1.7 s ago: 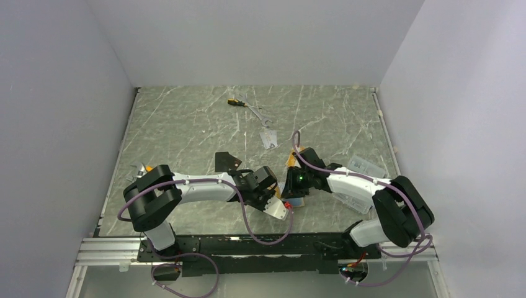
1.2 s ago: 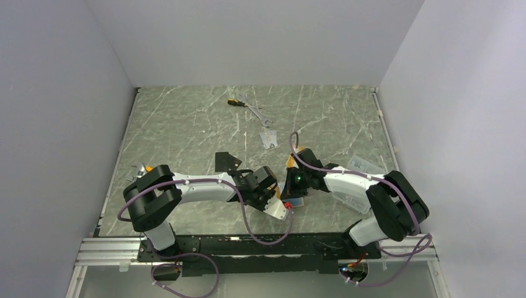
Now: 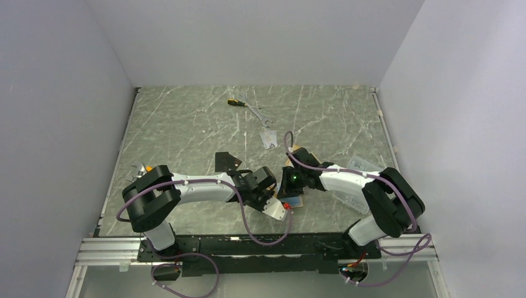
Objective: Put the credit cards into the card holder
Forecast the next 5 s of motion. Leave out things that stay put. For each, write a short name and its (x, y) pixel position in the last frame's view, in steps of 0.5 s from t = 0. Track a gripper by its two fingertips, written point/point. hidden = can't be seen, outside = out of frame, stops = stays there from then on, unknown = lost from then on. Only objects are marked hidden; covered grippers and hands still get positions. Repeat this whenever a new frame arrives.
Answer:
gold credit card with black stripe: hidden hidden (314, 163) (314, 163) (313, 163) (309, 165) (305, 166) (302, 167) stops
robot's left gripper: (260, 200)/(260, 200) (258, 199)/(258, 199) (250, 155)/(251, 160) (272, 140)/(278, 158) (278, 150)/(286, 162) (280, 150)/(289, 163) (289, 160)/(289, 161) (295, 158)/(295, 158) (294, 160)/(294, 161) (295, 159)/(295, 159) (294, 154)/(294, 154)
robot's right gripper: (278, 196)/(278, 196) (284, 182)/(290, 184) (301, 153)/(313, 157) (320, 153)/(329, 158) (321, 160)/(324, 163) (311, 159)/(314, 161) (311, 163)/(315, 167) (308, 165)/(311, 168) stops

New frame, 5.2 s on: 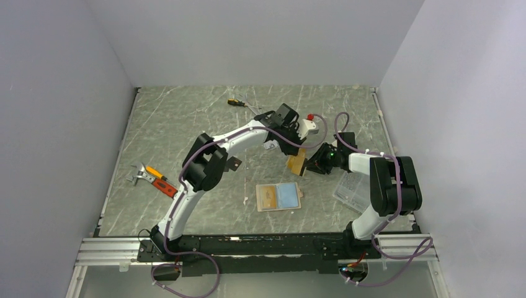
gold credit card with black stripe: (299, 166) (299, 166) (299, 166) (299, 166) (299, 166) (299, 166) (298, 165) (296, 165) (294, 163) (290, 163) (288, 162)
robot's left gripper: (297, 155)/(297, 155) (297, 161)/(297, 161) (296, 163)/(296, 163) (294, 160)/(294, 160) (297, 164)/(297, 164) (297, 164)/(297, 164) (296, 163)/(296, 163) (295, 163)/(295, 163) (293, 163)/(293, 163) (292, 164)/(292, 164) (289, 163)/(289, 163)
robot's right gripper: (304, 165)/(307, 168) (304, 165)/(308, 168) (305, 165)/(309, 170) (304, 165)/(309, 170) (304, 165)/(308, 170) (304, 164)/(308, 170) (302, 163)/(305, 169) (301, 163)/(304, 168) (301, 160)/(303, 165) (297, 159)/(298, 162) (294, 161)/(295, 164)

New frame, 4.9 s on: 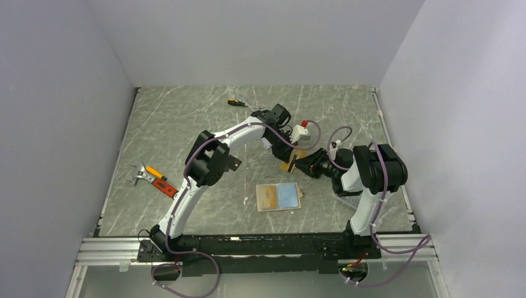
robot's left gripper: (289, 163)/(289, 163) (289, 163)/(289, 163) (289, 163)/(289, 163) (292, 155)/(292, 155) (293, 159)/(293, 159) (293, 158)/(293, 158) (292, 159)/(292, 159) (290, 160)/(290, 160) (276, 155)/(276, 155) (277, 160)/(277, 160) (277, 163)/(277, 163)
robot's right gripper: (294, 161)/(295, 164) (296, 163)/(298, 167) (288, 168)/(291, 172) (289, 168)/(292, 172) (291, 169)/(294, 174) (288, 169)/(291, 174) (288, 166)/(290, 171) stops

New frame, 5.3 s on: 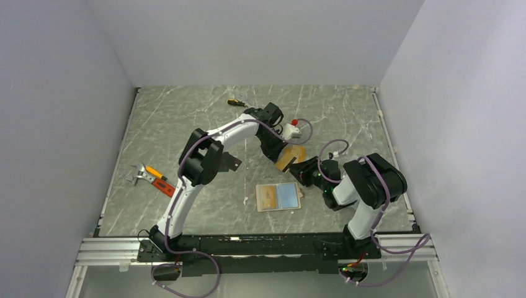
gold credit card with black stripe: (286, 162) (286, 162) (287, 162) (288, 162) (288, 159) (285, 154) (279, 147) (279, 143) (284, 140) (284, 134) (279, 133)
robot's left gripper: (276, 162)/(276, 162) (278, 163)/(278, 163) (279, 166)/(279, 166) (280, 167)/(280, 167) (279, 167)/(279, 167) (269, 136)/(271, 140) (256, 119)/(259, 139) (261, 130)/(258, 158) (248, 135)/(251, 159) (257, 142)/(263, 157) (258, 138)/(261, 145)
robot's right gripper: (289, 165)/(291, 169) (289, 165)/(290, 170) (289, 165)/(290, 170) (286, 165)/(287, 169) (287, 169)/(287, 170) (286, 163)/(287, 163) (281, 151)/(281, 151) (285, 151)/(285, 151) (291, 149)/(291, 149) (290, 144)/(290, 144) (283, 142)/(283, 142)

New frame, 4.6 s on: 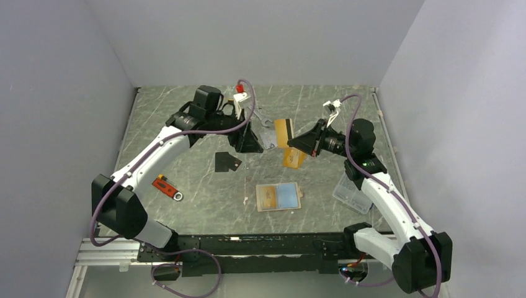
gold credit card with black stripe: (284, 133) (276, 134) (265, 137) (257, 144) (257, 145) (257, 145) (257, 144) (273, 136) (287, 172) (298, 194) (300, 200)
robot's left gripper: (258, 140)/(263, 151) (258, 136)/(261, 143) (260, 136)/(260, 141) (258, 137)/(258, 137) (257, 138)/(257, 138) (257, 138)/(257, 138) (257, 137)/(256, 140) (256, 138)/(255, 140) (266, 171)/(268, 177) (263, 192)/(264, 198) (265, 190)/(265, 196)
robot's right gripper: (288, 141)/(288, 141) (280, 142)/(280, 142) (270, 144)/(270, 144) (262, 151)/(262, 151) (261, 144)/(261, 143) (252, 150)/(252, 150) (252, 150)/(252, 150) (271, 138)/(271, 138) (284, 174)/(284, 174) (298, 201)/(298, 201) (297, 205)/(298, 205)

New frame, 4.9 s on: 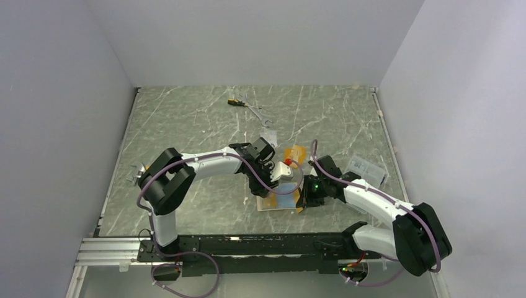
gold credit card with black stripe: (300, 200) (301, 199) (302, 200) (299, 201) (298, 201) (291, 202) (281, 197) (273, 192) (272, 193) stops
open card holder with orange and blue pockets: (279, 197) (278, 196) (277, 195) (276, 194) (275, 193) (273, 193) (269, 191) stops
robot's left gripper: (265, 190)/(265, 197) (264, 188)/(264, 195) (264, 187)/(264, 192) (263, 186)/(263, 191) (263, 186)/(263, 190) (262, 186)/(262, 190) (252, 183)/(252, 186) (247, 175)/(247, 178) (252, 182)/(252, 185) (250, 187)/(249, 190) (247, 188)/(247, 191)
robot's right gripper: (297, 205)/(298, 205) (299, 204)/(299, 204) (299, 205)/(299, 205) (295, 206)/(296, 206) (294, 205)/(294, 205) (288, 207)/(288, 207) (277, 202)/(278, 202) (270, 199)/(271, 199) (269, 199)/(269, 199) (271, 200)/(272, 200) (273, 199)/(274, 199)

